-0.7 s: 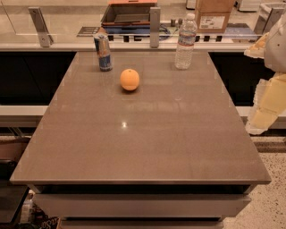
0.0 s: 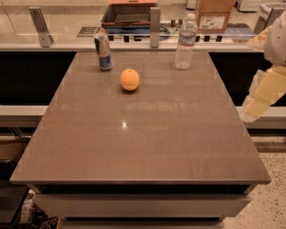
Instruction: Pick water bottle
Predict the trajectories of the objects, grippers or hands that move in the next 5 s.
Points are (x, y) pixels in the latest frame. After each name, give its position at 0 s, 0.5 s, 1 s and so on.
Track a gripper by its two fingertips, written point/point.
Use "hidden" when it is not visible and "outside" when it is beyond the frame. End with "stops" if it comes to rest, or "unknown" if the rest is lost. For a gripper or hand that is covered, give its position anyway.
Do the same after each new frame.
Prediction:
robot gripper: (244, 118)/(248, 44) (234, 93)/(241, 50) (225, 68)/(234, 56) (213, 54)/(221, 45) (202, 40)/(209, 33) (197, 36)/(203, 29) (193, 35)/(198, 29) (188, 37)/(192, 30) (179, 42)/(185, 34) (173, 42)/(178, 34) (171, 42)/(176, 33)

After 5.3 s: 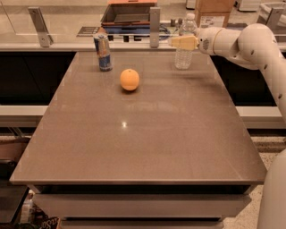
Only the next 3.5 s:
clear plastic water bottle: (186, 43) (183, 43) (182, 43) (181, 43) (180, 43) (185, 32) (191, 16) (195, 5)
robot gripper: (169, 42)/(175, 33) (171, 39)/(176, 35) (172, 39)/(176, 36) (171, 39)/(174, 36) (171, 38)/(174, 35) (175, 28)/(178, 25) (180, 12)/(184, 10) (184, 0)/(188, 0)

